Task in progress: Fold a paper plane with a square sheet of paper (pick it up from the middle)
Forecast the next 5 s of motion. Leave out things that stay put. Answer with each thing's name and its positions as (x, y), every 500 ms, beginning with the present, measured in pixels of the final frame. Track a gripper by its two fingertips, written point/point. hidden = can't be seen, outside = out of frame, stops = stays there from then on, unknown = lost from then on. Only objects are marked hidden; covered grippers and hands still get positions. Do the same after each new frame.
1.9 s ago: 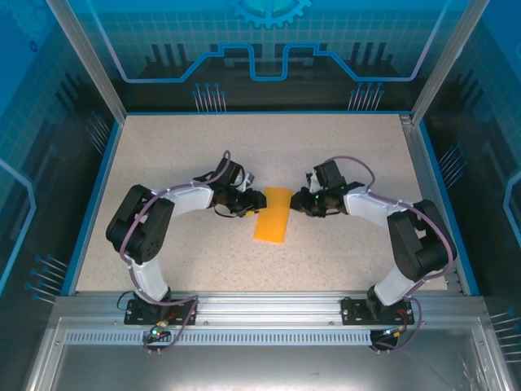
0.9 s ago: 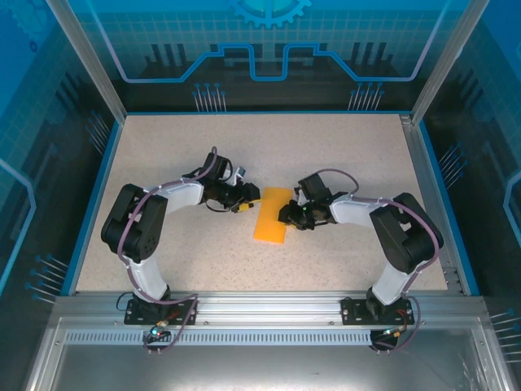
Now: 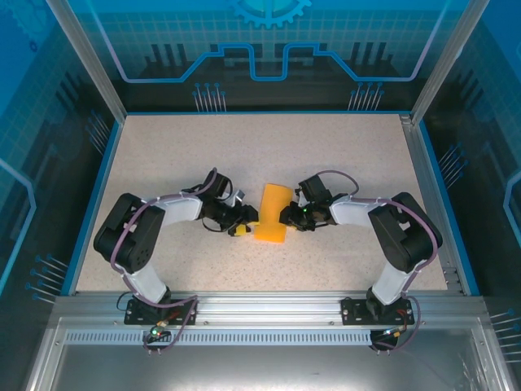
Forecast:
robot's left gripper: (250, 231)/(259, 224) (253, 233)/(262, 226) (258, 229)/(263, 225) (264, 218)/(268, 213) (267, 214)/(269, 212) (274, 211)/(274, 210) (273, 213)/(275, 210) (269, 215)/(271, 214) (269, 215)/(271, 214) (269, 216)/(271, 214) (262, 213)/(270, 207)
robot's right gripper: (281, 222)/(287, 224) (281, 222)/(287, 224) (280, 221)/(286, 224) (279, 211)/(292, 216) (271, 226)/(288, 224) (269, 226)/(289, 222) (269, 229)/(290, 225) (256, 233)/(277, 226) (259, 233)/(273, 227) (266, 230)/(271, 228) (269, 229)/(269, 229)

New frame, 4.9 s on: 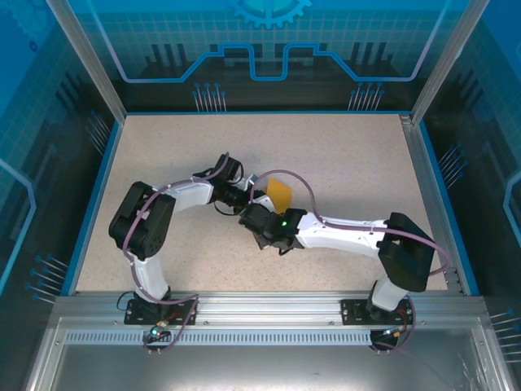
robot's left gripper: (266, 215)/(271, 210) (249, 214)/(260, 207) (258, 227)/(262, 225) (259, 234)/(261, 233) (257, 235)/(258, 235) stops
robot's right gripper: (268, 228)/(268, 228) (276, 227)/(276, 227) (278, 226)/(278, 226) (279, 225)/(280, 225) (281, 220)/(282, 220) stops

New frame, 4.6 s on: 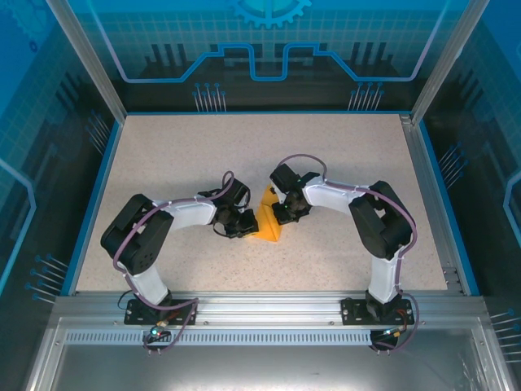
robot's left gripper: (253, 233)/(256, 232) (253, 233)/(256, 232) (253, 233)/(256, 232) (254, 233)/(257, 232) (260, 210)/(260, 210) (269, 212)/(269, 212) (273, 208)/(273, 208) (271, 212)/(271, 212) (268, 217)/(268, 217) stops
robot's right gripper: (282, 220)/(283, 220) (282, 220)/(283, 220) (281, 218)/(282, 218) (282, 220)/(283, 220) (282, 220)/(283, 220) (282, 220)/(283, 220) (282, 220)/(283, 220) (282, 220)/(283, 220) (282, 220)/(283, 220) (279, 211)/(288, 209) (267, 228)/(267, 228)

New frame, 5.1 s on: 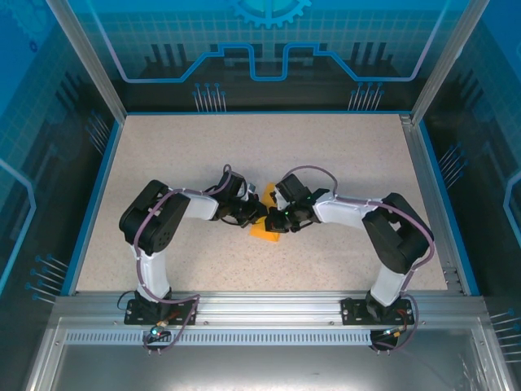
robot's right gripper: (267, 229)/(267, 229) (271, 234)/(271, 234) (272, 235)/(273, 235) (275, 237)/(276, 237) (277, 239)/(278, 239) (278, 236)/(278, 236) (272, 238)/(273, 239) (274, 238)/(276, 238) (269, 230)/(270, 230) (272, 235)/(272, 236) (272, 235)/(272, 236)

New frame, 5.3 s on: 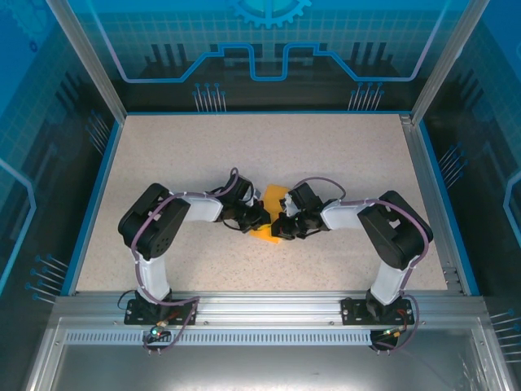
robot's left gripper: (270, 224)/(270, 224) (266, 217)/(266, 217) (258, 207)/(258, 207) (258, 200)/(258, 200) (267, 215)/(267, 215) stops
robot's right gripper: (272, 236)/(272, 236) (273, 236)/(273, 236) (273, 236)/(273, 236) (273, 236)/(273, 236) (272, 235)/(273, 236) (266, 223)/(267, 224) (266, 230)/(267, 230) (273, 240)/(274, 240) (282, 231)/(288, 234) (283, 224)/(289, 228) (280, 223)/(285, 226)

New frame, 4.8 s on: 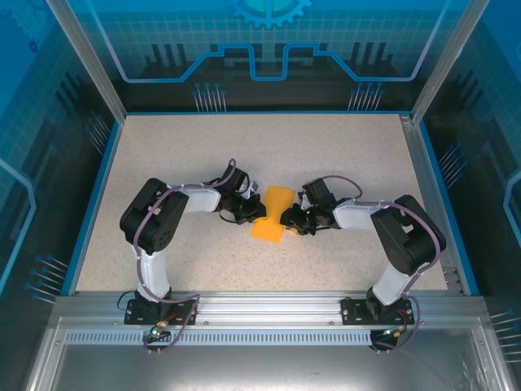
orange folded paper: (273, 214) (273, 214) (271, 213) (277, 206) (297, 190) (304, 197) (299, 202) (292, 208) (285, 215) (281, 218) (281, 218)
robot's left gripper: (266, 218)/(266, 218) (266, 218)/(266, 218) (267, 214)/(267, 214) (248, 194)/(250, 193) (215, 197)/(226, 191) (203, 205)/(222, 195) (194, 215)/(218, 204) (182, 228)/(206, 217) (205, 228)/(224, 219) (261, 208)/(272, 205) (267, 208)/(276, 204)
robot's right gripper: (281, 224)/(287, 227) (278, 220)/(284, 224) (277, 219)/(280, 222) (281, 212)/(281, 212) (300, 202)/(301, 202) (308, 203)/(309, 203) (303, 208)/(304, 208) (276, 226)/(279, 224) (269, 216)/(290, 217) (301, 232)/(309, 235) (297, 234)/(305, 238)

